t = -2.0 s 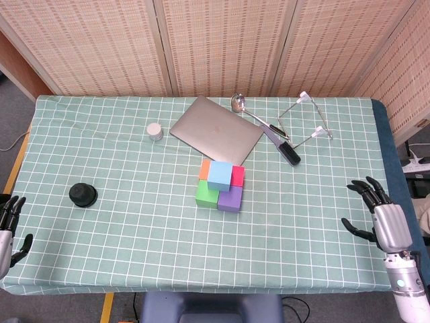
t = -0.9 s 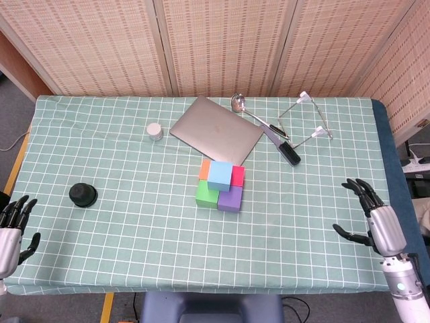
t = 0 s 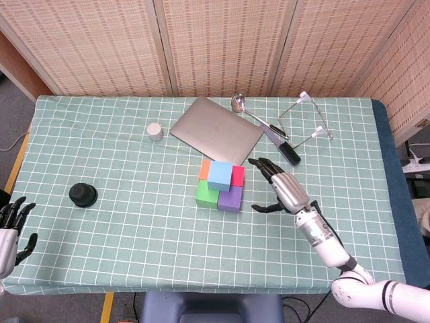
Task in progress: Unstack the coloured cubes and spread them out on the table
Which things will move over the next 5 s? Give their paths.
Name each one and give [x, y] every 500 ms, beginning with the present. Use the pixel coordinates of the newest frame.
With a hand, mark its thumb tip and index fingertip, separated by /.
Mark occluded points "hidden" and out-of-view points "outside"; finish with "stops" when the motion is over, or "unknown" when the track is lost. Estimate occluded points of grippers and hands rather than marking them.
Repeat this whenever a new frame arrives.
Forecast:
light blue cube: [220, 176] [220, 176] [220, 176] [219, 178] [237, 178] [289, 201] [299, 207] [302, 206] stops
right robot hand: [252, 206]/[248, 159] [230, 201]/[222, 157] [220, 194]/[212, 153] [217, 193]/[212, 163] [234, 192]/[230, 164] [286, 214]/[280, 187] [296, 221]/[290, 184] [295, 216]/[287, 184] [285, 203]/[278, 186] [274, 195]/[270, 190] [254, 195]/[251, 191]

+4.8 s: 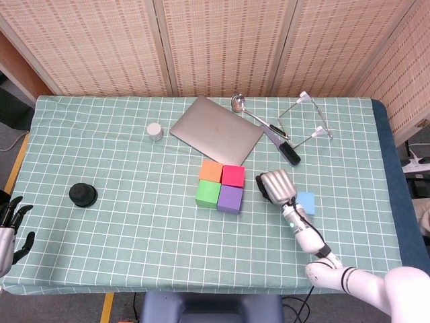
purple cube: [230, 200] [223, 203] [216, 212] [218, 212] [222, 210] [222, 211] [222, 211] [221, 211] [223, 212] [231, 214] [257, 232]
green cube: [208, 194] [202, 194] [199, 197] [198, 199] [198, 199] [198, 199] [198, 199] [198, 199] [199, 197] [197, 195] [198, 194]
right robot hand: [263, 192]/[260, 188] [241, 198]/[238, 194] [234, 208]/[230, 207] [235, 211]/[231, 215] [237, 218]/[227, 205] [233, 228]/[217, 195] [228, 231]/[211, 196] [227, 229]/[210, 196] [227, 226]/[212, 194] [235, 225]/[224, 198] [263, 243]/[248, 218]

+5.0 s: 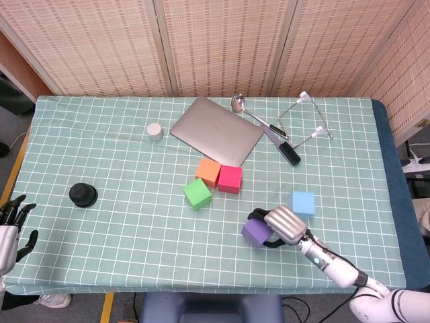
green cube: [198, 194] [198, 194] [198, 194] [198, 194] [198, 194] [197, 194] [194, 195] [188, 207] [178, 215] [175, 219] [177, 223]
left robot hand: [36, 231]/[36, 204] [35, 231]/[35, 204] [35, 231]/[35, 204] [34, 230]/[34, 203] [32, 230]/[32, 203] [29, 230]/[28, 203] [28, 229]/[27, 203] [30, 229]/[28, 203] [31, 229]/[30, 203] [32, 230]/[31, 203] [34, 230]/[33, 203]
right robot hand: [263, 243]/[248, 218] [266, 248]/[246, 216] [249, 240]/[229, 202] [221, 228]/[199, 194] [204, 218]/[182, 187] [197, 211]/[180, 184] [192, 210]/[180, 186] [187, 222]/[173, 199] [186, 226]/[167, 197] [193, 207]/[178, 172] [199, 188]/[190, 155]

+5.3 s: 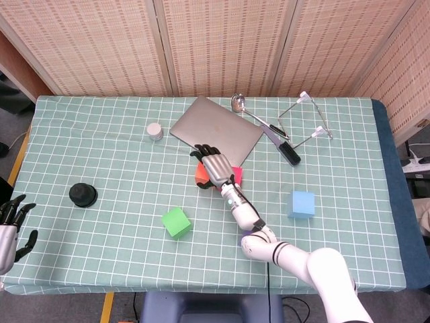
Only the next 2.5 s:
orange cube: [208, 174] [204, 178] [198, 186] [194, 192] stops
left robot hand: [36, 231]/[35, 204] [36, 231]/[37, 205] [37, 231]/[38, 205] [37, 232]/[38, 206] [39, 231]/[40, 205] [44, 227]/[46, 201]
right robot hand: [197, 184]/[190, 154] [194, 185]/[190, 166] [189, 192]/[186, 176] [186, 204]/[174, 179] [223, 219]/[205, 181] [320, 244]/[308, 203]

